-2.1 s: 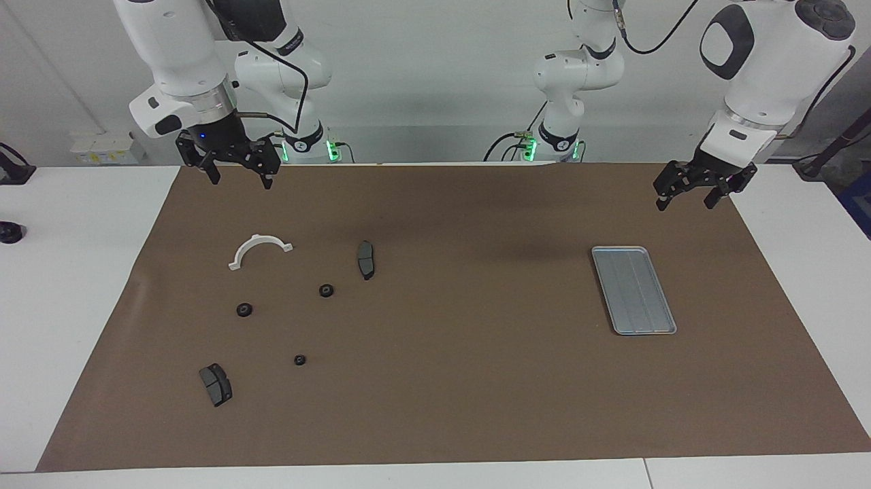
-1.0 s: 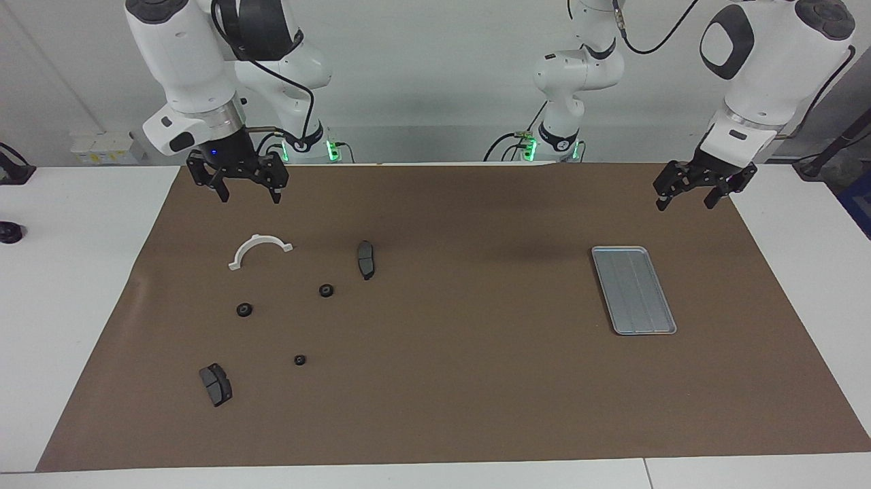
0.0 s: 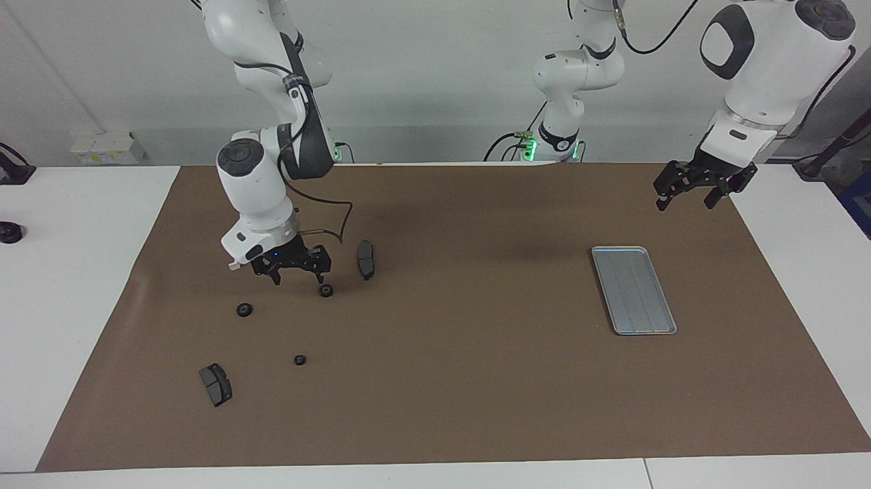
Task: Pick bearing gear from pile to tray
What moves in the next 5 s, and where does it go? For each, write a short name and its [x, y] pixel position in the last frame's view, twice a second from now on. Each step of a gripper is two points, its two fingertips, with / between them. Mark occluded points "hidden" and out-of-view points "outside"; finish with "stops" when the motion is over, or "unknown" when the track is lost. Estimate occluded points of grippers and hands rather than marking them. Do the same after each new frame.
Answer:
black bearing gear: [327, 291] [327, 291] [327, 291] [335, 290] [378, 286] [452, 274] [476, 269] stops
robot's left gripper: [664, 206]/[709, 204] [664, 206]/[709, 204] [664, 206]/[709, 204] [664, 206]/[709, 204] [664, 206]/[709, 204] [664, 206]/[709, 204] [664, 206]/[709, 204] [670, 206]/[714, 203] [658, 208]/[703, 206] [558, 222]/[602, 219] [498, 252]/[538, 249]
robot's right gripper: [279, 282]/[319, 280] [300, 294]/[336, 292] [318, 294]/[345, 292] [323, 295]/[337, 294] [370, 289]/[384, 288] [450, 280]/[463, 280] [475, 271]/[488, 271] [466, 270]/[493, 270] [410, 282]/[448, 285] [330, 285]/[370, 285] [259, 299]/[300, 295]

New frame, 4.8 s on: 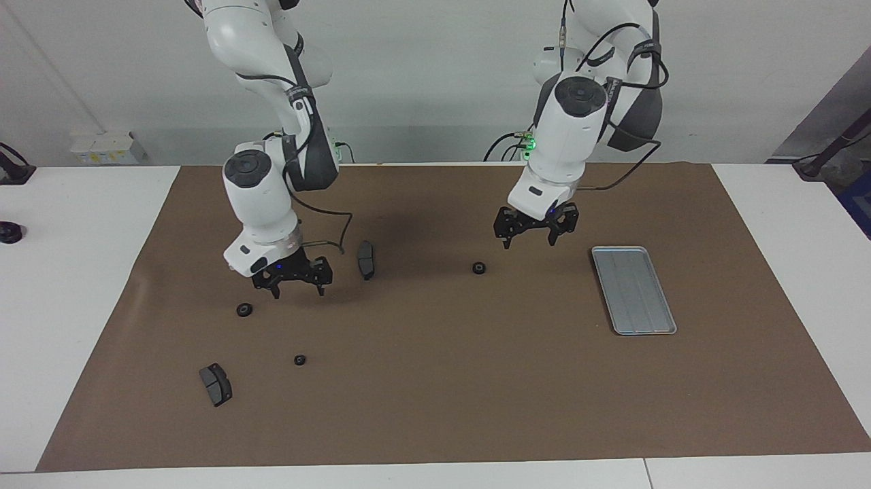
black bearing gear: [479, 268] [479, 268] [479, 268] [479, 268] [479, 268] [479, 268] [486, 272] [563, 287] [625, 283] [638, 282] [638, 283]
black bearing gear: [245, 310] [245, 310] [245, 310] [247, 310] [253, 311] [278, 308] [339, 300] [422, 269] [471, 267] stops
robot's left gripper: [510, 245]/[551, 241] [484, 260]/[522, 257] [463, 269]/[498, 266] [464, 271]/[493, 268] [467, 272]/[491, 270] [470, 271]/[487, 270] [478, 273]/[491, 273] [555, 294]/[568, 292] [625, 288]/[638, 287] [635, 275]/[654, 274] [615, 281]/[650, 281]
robot's right gripper: [280, 296]/[321, 293] [233, 308]/[274, 303] [226, 314]/[265, 310] [231, 314]/[265, 310] [243, 314]/[257, 313] [264, 314]/[279, 313] [332, 304]/[347, 303] [415, 273]/[429, 273] [470, 270]/[483, 270] [471, 275]/[486, 275] [456, 276]/[491, 277]

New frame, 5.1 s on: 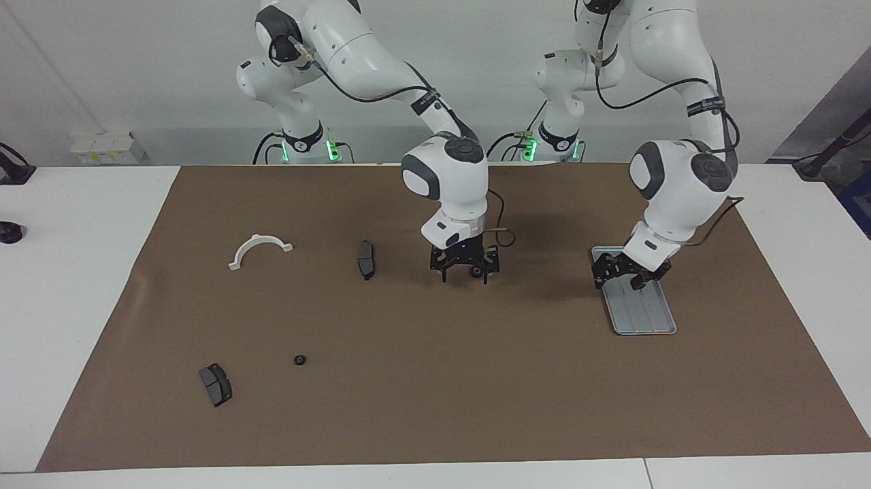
black bearing gear: [476, 272] [476, 272] [476, 272] [476, 272] [477, 272] [488, 278] [545, 292] [603, 299] [622, 295] stops
small black bearing gear: [299, 360] [299, 360] [299, 360] [299, 360] [299, 360] [299, 360] [329, 353] [401, 323] [471, 283] [481, 278] [480, 281]
robot's left gripper: [601, 285]/[635, 286] [503, 284]/[536, 283] [470, 278]/[501, 279] [464, 276]/[492, 278] [468, 275]/[487, 277] [473, 277]/[485, 278] [533, 300]/[546, 299] [618, 302]/[631, 301] [610, 300]/[637, 299] [566, 304]/[603, 302] [509, 300]/[543, 299]
robot's right gripper: [447, 281]/[484, 283] [385, 305]/[426, 308] [316, 330]/[357, 331] [275, 349]/[316, 348] [276, 358]/[311, 357] [291, 359]/[306, 359] [314, 357]/[324, 357] [408, 320]/[418, 320] [470, 281]/[480, 281] [471, 277]/[489, 276] [429, 275]/[468, 277]

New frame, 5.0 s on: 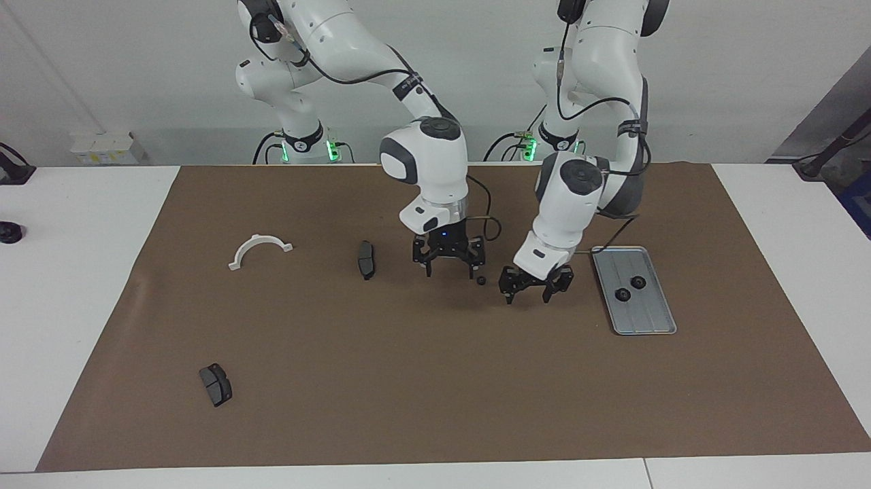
small black bearing gear: [480, 281] [480, 281] [480, 281] [484, 283] [493, 288] [550, 294] [620, 282] [625, 272] [616, 269] stops
robot's left gripper: [512, 301]/[547, 299] [471, 283]/[499, 285] [471, 281]/[495, 283] [473, 282]/[488, 283] [479, 284]/[488, 285] [554, 306]/[563, 305] [629, 283]/[638, 284] [621, 265]/[634, 267] [621, 266]/[660, 270] [644, 245]/[688, 246] [656, 225]/[702, 225]
robot's right gripper: [432, 275]/[471, 277] [349, 257]/[389, 263] [270, 238]/[313, 242] [214, 206]/[262, 210] [210, 188]/[258, 192] stops

